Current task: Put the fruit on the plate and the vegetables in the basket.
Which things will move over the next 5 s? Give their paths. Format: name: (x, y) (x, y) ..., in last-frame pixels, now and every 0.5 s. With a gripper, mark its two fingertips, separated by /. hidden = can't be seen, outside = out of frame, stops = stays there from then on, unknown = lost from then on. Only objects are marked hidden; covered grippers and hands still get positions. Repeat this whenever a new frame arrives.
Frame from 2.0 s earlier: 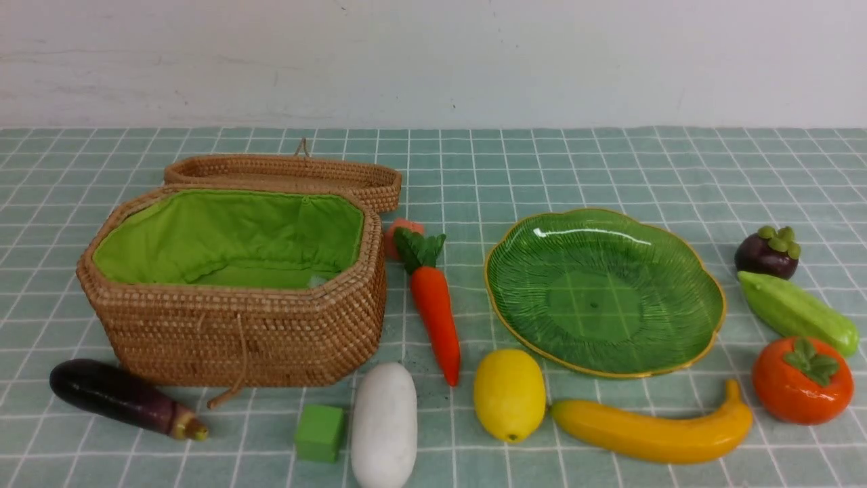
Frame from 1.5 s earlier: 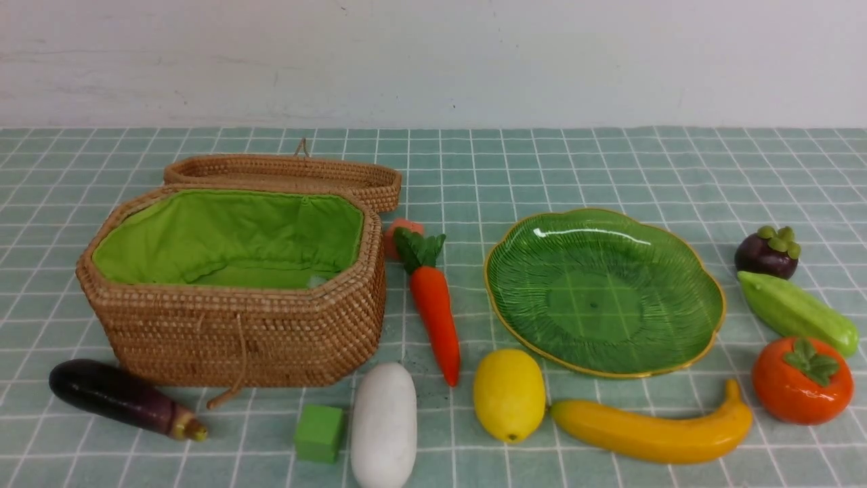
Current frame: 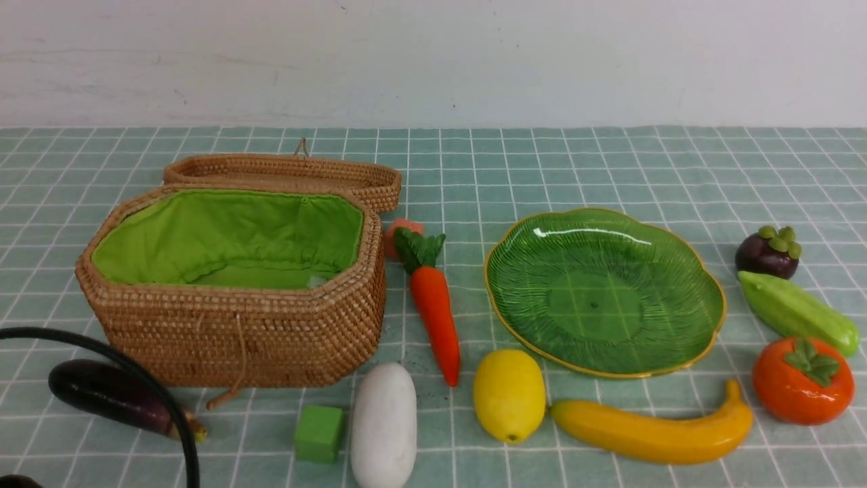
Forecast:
purple eggplant: (125, 399) (125, 399) (125, 399) (125, 399) (125, 399) (117, 388) (120, 409) (112, 415) (95, 411) (79, 407) (127, 325)
robot's left gripper: outside outside (45, 382)/(45, 382) (16, 388)/(30, 375) (31, 419)/(77, 363) (36, 415)/(77, 358) (40, 414)/(81, 357) (47, 419)/(85, 368) (51, 428)/(84, 388) (7, 396)/(48, 360) outside/(27, 82)

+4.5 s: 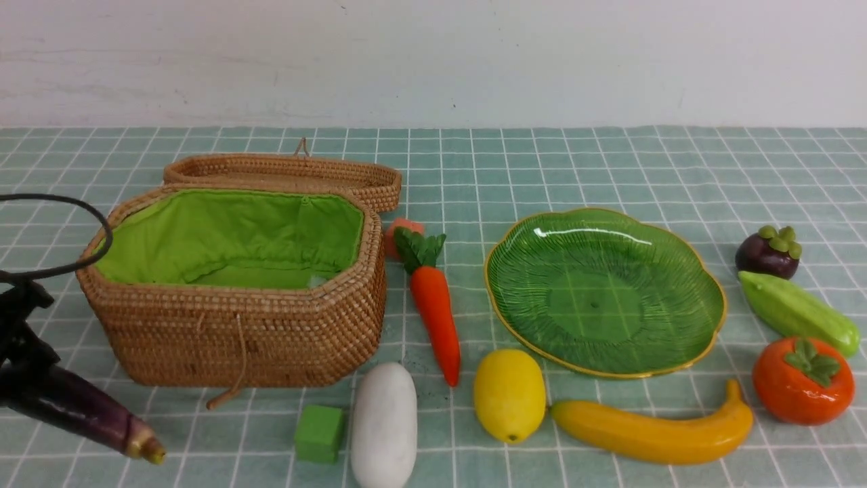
purple eggplant: (79, 407) (127, 325) (175, 244) (226, 239) (241, 267) (237, 274) (237, 274) (237, 274) hidden (237, 274) (237, 274)
white radish: (383, 427) (383, 427) (383, 427) (383, 427) (383, 427) (383, 427) (383, 428) (383, 430) (379, 406) (249, 219) (220, 190)
robot's left gripper: (7, 396)/(48, 360) outside/(27, 82) (248, 118)/(263, 165) (280, 144)/(291, 189) (275, 143)/(308, 182) (368, 408)/(368, 408) (361, 405)/(420, 426) (370, 406)/(424, 424) (377, 368)/(434, 397) (247, 148)/(287, 208) (234, 142)/(257, 194)

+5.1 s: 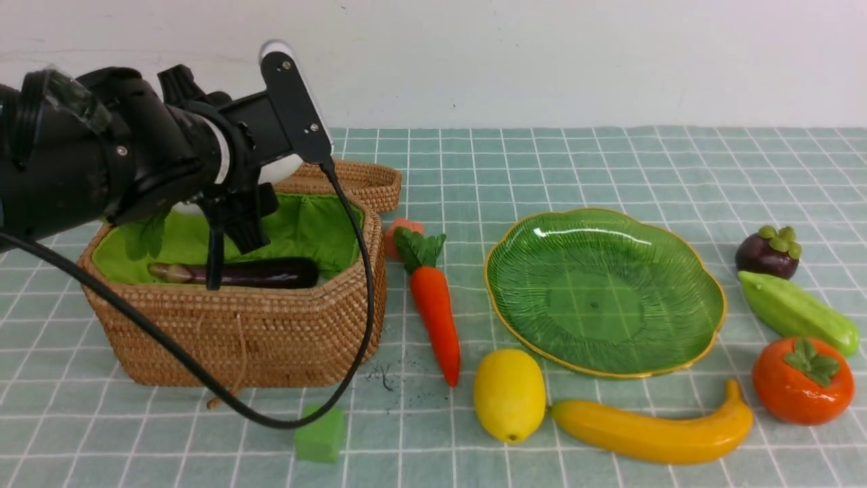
orange carrot: (432, 304) (432, 304) (432, 304) (432, 304) (432, 304) (417, 276) (380, 207) (343, 138) (294, 196) (258, 256) (251, 266)
robot's left gripper: (235, 141)/(259, 193) (214, 161)/(266, 207) (462, 283)/(469, 286) (436, 319)/(482, 328) (431, 316)/(469, 324) (428, 330)/(464, 337) (436, 298)/(461, 303) (331, 124)/(351, 151) (188, 208)/(194, 234) (183, 203)/(228, 258) (329, 153)/(329, 153)

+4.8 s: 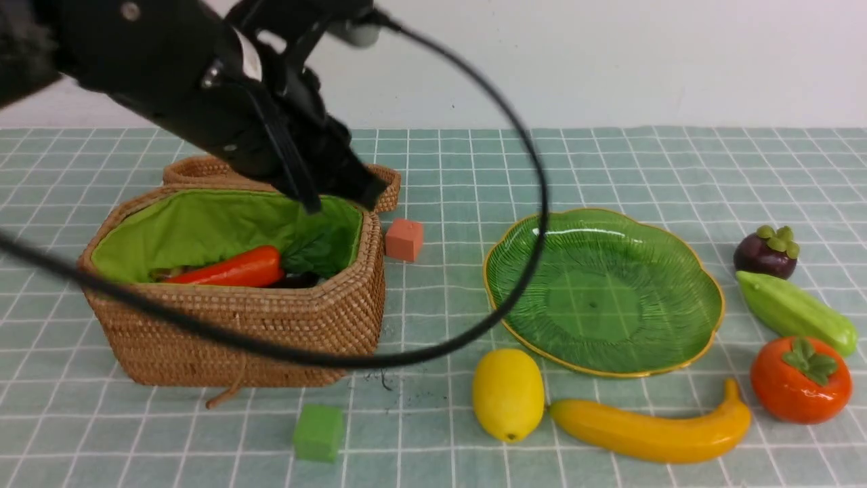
yellow lemon: (509, 394) (509, 394) (509, 394) (507, 394) (504, 394) (501, 394) (556, 358) (625, 313) (618, 290) (613, 291) (609, 285)
robot's left gripper: (325, 167)/(341, 176) (182, 259)/(182, 259) (64, 420)/(64, 420) (63, 413)/(63, 413) (62, 413)/(62, 413) (63, 416)/(63, 416) (76, 424)/(76, 424) outside outside outside outside
robot's right gripper: outside (757, 364)/(761, 364) (510, 407)/(545, 401) (467, 405)/(545, 394) (467, 425)/(530, 416) (466, 426)/(528, 416) (533, 295)/(597, 291) (597, 313)/(667, 306) (672, 427)/(698, 385) (670, 474)/(685, 417) (653, 485)/(662, 448)

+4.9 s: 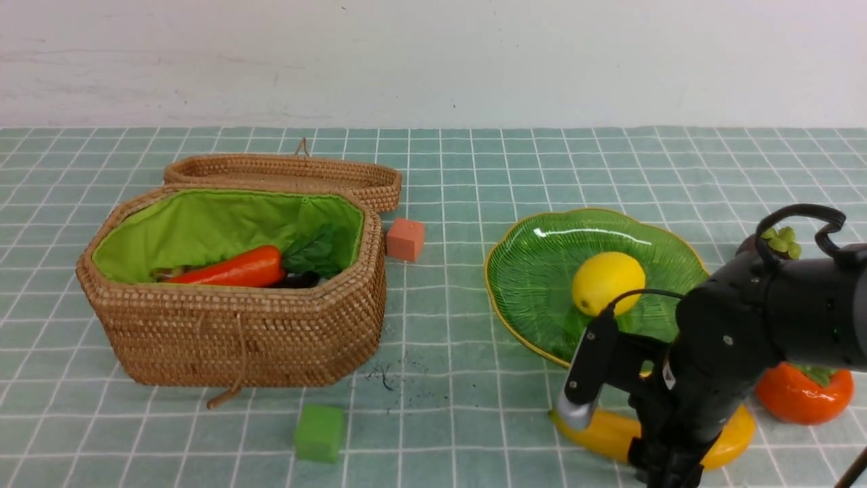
yellow banana: (657, 434) (618, 385) (580, 336) (552, 299) (565, 306) stops
orange-red persimmon: (802, 381) (802, 381) (802, 381) (802, 381) (802, 381) (801, 380) (800, 378) (801, 379) (792, 376) (778, 368) (776, 369)
robot's right gripper: (650, 486)/(661, 437) (617, 422)/(645, 402) (515, 256)/(544, 263) (509, 250)/(562, 264) (730, 188)/(740, 188) (840, 350)/outside (776, 354)/(842, 392) (770, 352)/(824, 382) (802, 365)/outside (771, 351)/(828, 386) (762, 345)/(814, 377)

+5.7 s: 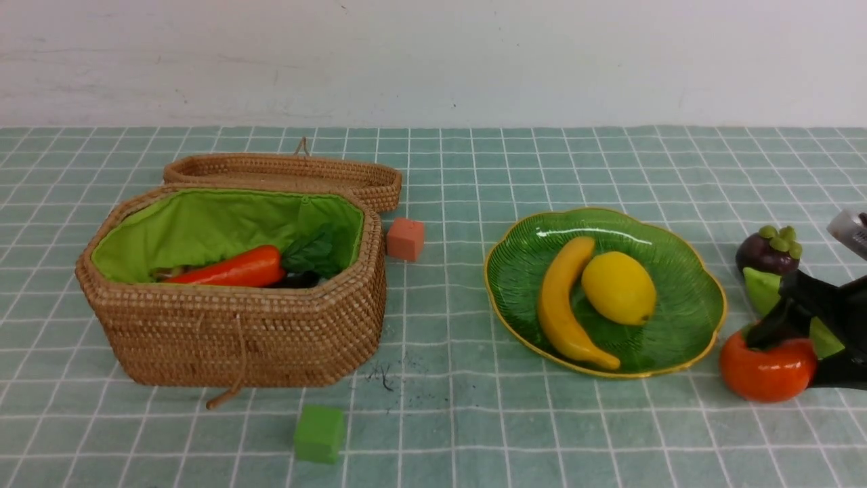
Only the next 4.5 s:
yellow lemon: (619, 287) (619, 287) (619, 287) (614, 262) (606, 259) stops
orange-red persimmon: (768, 362) (779, 338) (712, 299) (674, 301) (669, 310) stops
light green gourd: (797, 314) (799, 314) (803, 314) (803, 314) (803, 314) (797, 316) (811, 321) (461, 70) (348, 192) (257, 290)
robot's left gripper: outside outside (136, 354)/(138, 358) (147, 365)/(149, 369) (178, 453)/(180, 457) (179, 458)/(181, 462) (179, 458)/(180, 462) (131, 389)/(133, 391) (48, 350)/(51, 350) (68, 289)/(70, 290)
robot's right gripper: (751, 348)/(803, 383) (758, 351)/(804, 380) (694, 257)/(740, 278) (676, 270)/(736, 288) (804, 301)/(859, 293) (780, 345)/(826, 337) (787, 352)/(834, 354) (432, 122)/(470, 104) (234, 208)/(275, 174) (560, 100)/(595, 85)

